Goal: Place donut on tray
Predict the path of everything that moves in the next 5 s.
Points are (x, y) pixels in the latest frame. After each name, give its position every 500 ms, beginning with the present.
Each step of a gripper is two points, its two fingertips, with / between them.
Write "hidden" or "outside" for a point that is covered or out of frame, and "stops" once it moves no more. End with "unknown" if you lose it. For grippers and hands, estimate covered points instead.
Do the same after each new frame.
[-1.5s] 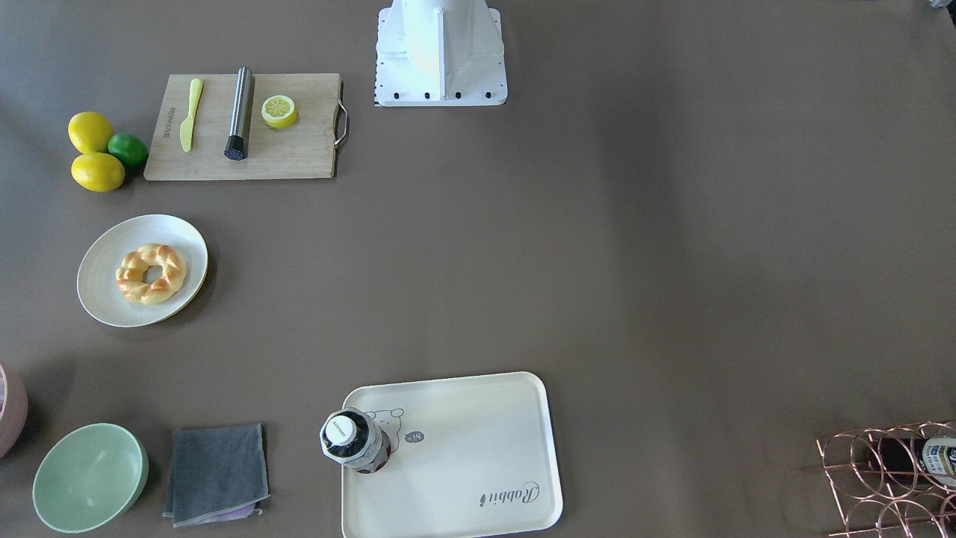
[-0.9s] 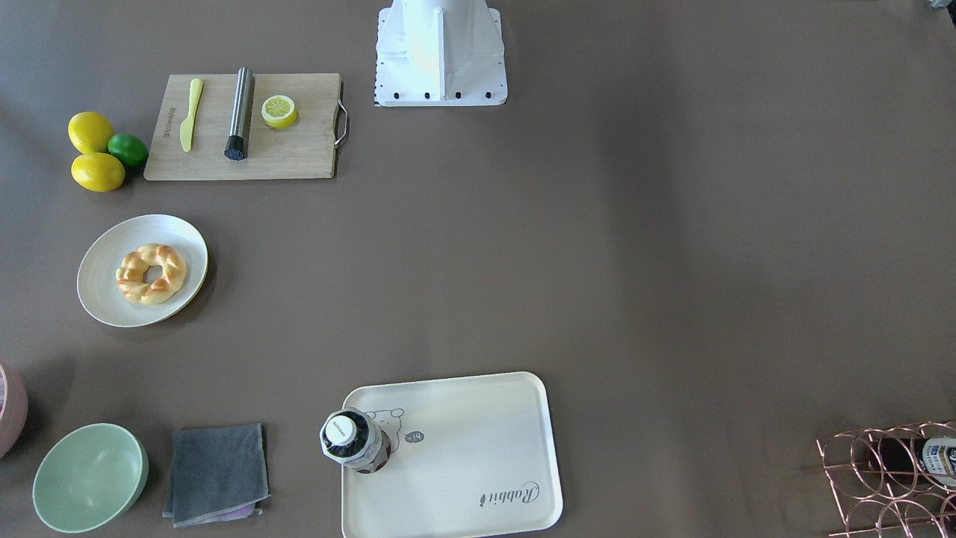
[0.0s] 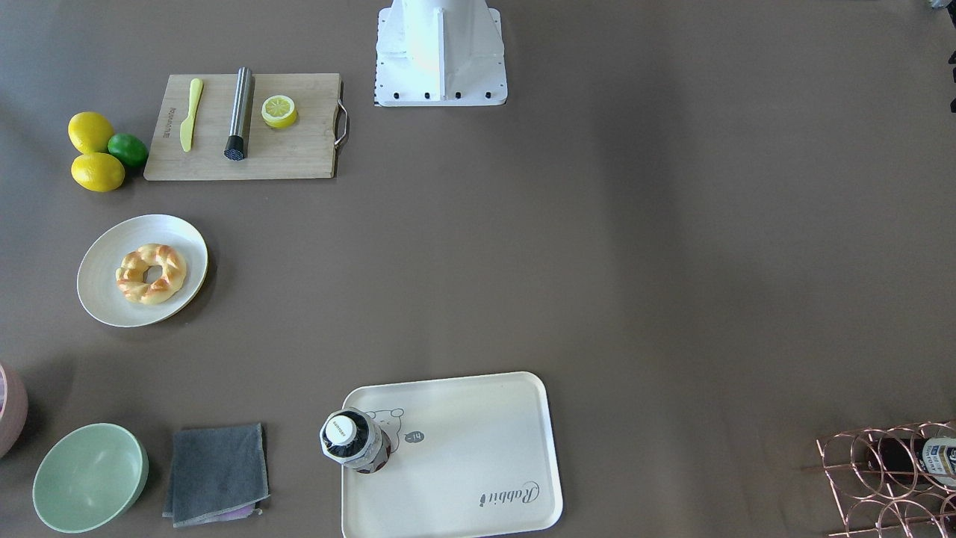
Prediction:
white round plate: (142, 271) (142, 271) (142, 271) (142, 271) (142, 271) (142, 271) (142, 271) (148, 274) (170, 271) (224, 240) (286, 216)
golden braided donut: (151, 273) (151, 273) (151, 273) (151, 273) (151, 273) (151, 273) (151, 273) (157, 276) (179, 273) (234, 243) (294, 220)
robot's left gripper: outside/(947, 109) outside/(948, 107) outside/(939, 105) outside/(955, 102) outside outside outside outside outside (949, 145)/(896, 134) (767, 170)/(719, 157)
robot's right gripper: outside outside outside outside (25, 242)/outside (92, 277)/(53, 279) (102, 282)/(73, 284) (90, 282)/(87, 283) (110, 273)/(108, 273) (155, 244)/(153, 244) (236, 211)/(234, 212)

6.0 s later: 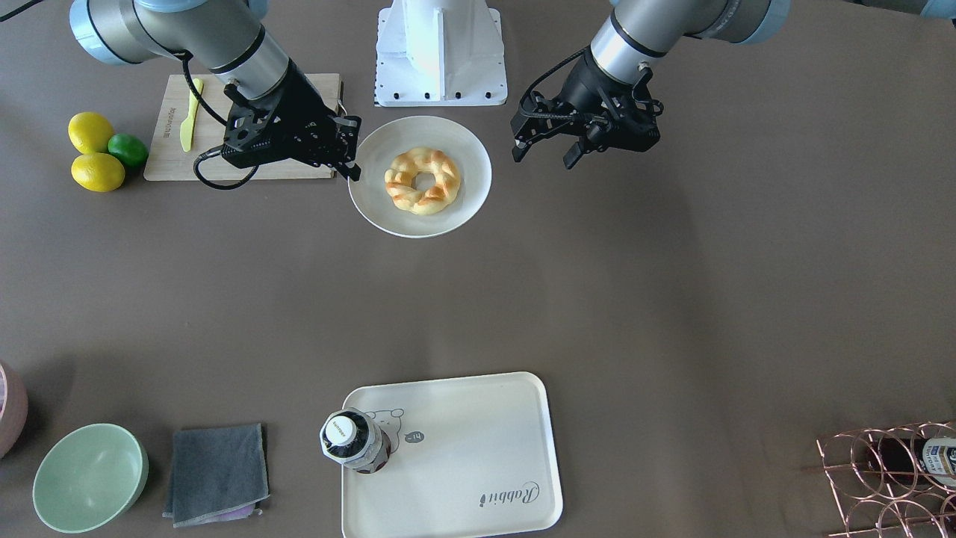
white round plate: (420, 176) (431, 163) (441, 151) (445, 154) (450, 157) (465, 225) (484, 325) (486, 390) (488, 454) (484, 472) (481, 471)
golden braided donut: (423, 181) (434, 167) (444, 156) (448, 157) (451, 158) (465, 225) (481, 322) (482, 387) (482, 452) (478, 471) (475, 471)
robot's left gripper: (559, 168)/(512, 161) (538, 161)/(495, 155) (527, 157)/(492, 153) (513, 157)/(500, 155) (507, 157)/(505, 156) (509, 182)/(507, 182) (537, 301)/(535, 302) (546, 395)/(544, 396) (534, 428)/(532, 430) (526, 420)/(510, 431) (585, 363)/(542, 384)
robot's right gripper: (356, 176)/(354, 176) (369, 157)/(367, 158) (380, 150)/(378, 150) (386, 147)/(384, 148) (386, 147)/(383, 148) (383, 144)/(341, 153) (337, 144)/(284, 154) (283, 148)/(229, 157) (254, 149)/(199, 157) (244, 150)/(189, 158) (222, 155)/(166, 164)

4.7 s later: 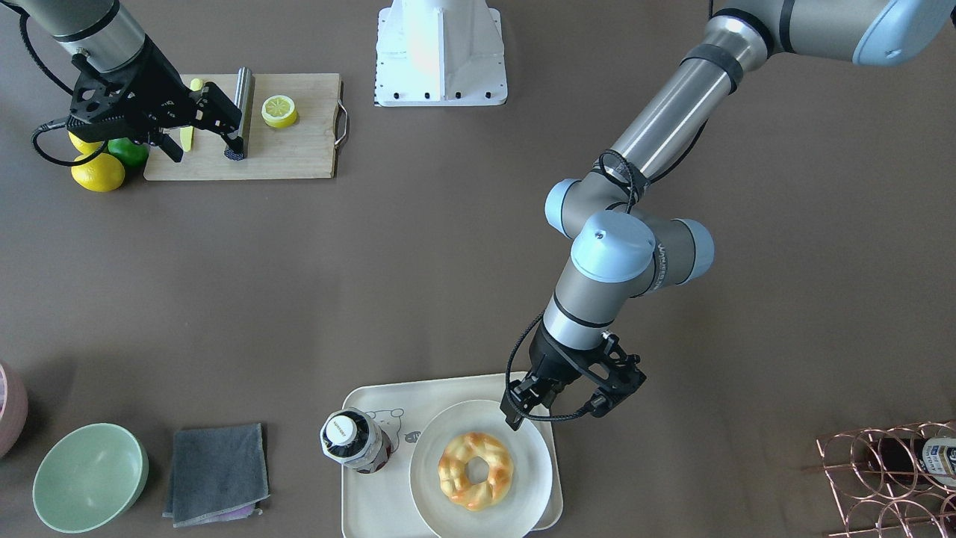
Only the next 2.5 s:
robot's left gripper: (539, 406)/(511, 423) (631, 336)/(587, 353) (834, 248)/(782, 240) outside/(916, 181) outside outside
robot's right gripper: (239, 150)/(184, 159) (196, 164)/(139, 174) (76, 190)/(14, 203) outside outside outside

